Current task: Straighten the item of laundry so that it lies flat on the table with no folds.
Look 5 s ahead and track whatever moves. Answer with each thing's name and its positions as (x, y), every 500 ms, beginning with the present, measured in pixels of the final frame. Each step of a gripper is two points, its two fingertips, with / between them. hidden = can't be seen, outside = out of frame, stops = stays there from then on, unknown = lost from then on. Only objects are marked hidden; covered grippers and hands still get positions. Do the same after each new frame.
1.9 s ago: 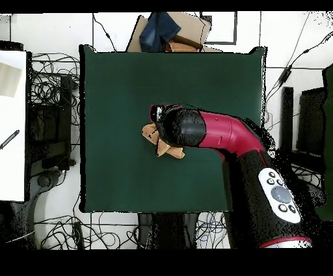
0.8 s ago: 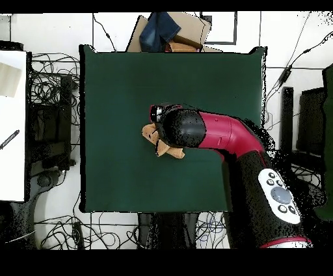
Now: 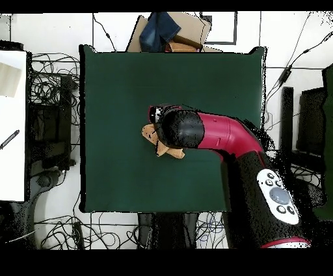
gripper: (160, 110)/(172, 109) (160, 113)/(171, 113) (158, 116)/(170, 115) (158, 115)/(169, 115) (158, 116)/(169, 115) (155, 115)/(166, 115) (155, 115)/(166, 115) (160, 116)/(171, 116) (160, 114)/(171, 114) (158, 115)/(169, 115) (156, 115)/(167, 115)

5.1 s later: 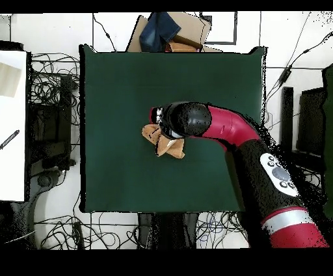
gripper: (156, 114)/(167, 115) (154, 108)/(165, 108) (154, 105)/(164, 105) (155, 104)/(166, 104) (156, 103)/(167, 103) (158, 101)/(168, 102) (159, 101)/(169, 101) (159, 103)/(170, 102) (162, 103)/(173, 102) (167, 100)/(178, 99) (166, 98)/(177, 97)

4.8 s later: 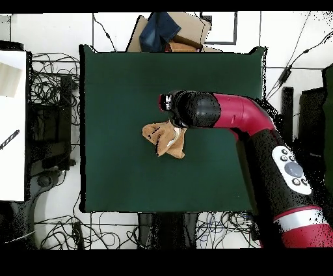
gripper: (167, 99)/(178, 98) (165, 96)/(176, 95) (163, 98)/(174, 97) (163, 100)/(174, 99) (164, 100)/(175, 99) (161, 101)/(172, 101) (161, 99)/(172, 98) (162, 97)/(172, 96) (161, 92)/(172, 91) (159, 95)/(171, 94) (161, 90)/(172, 88)

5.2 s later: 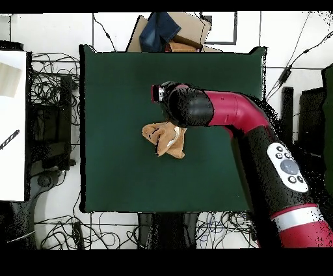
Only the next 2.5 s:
gripper: (161, 87)/(172, 85) (161, 82)/(173, 81) (162, 103)/(174, 101) (159, 107)/(170, 105) (154, 107)/(165, 105) (159, 114)/(169, 113)

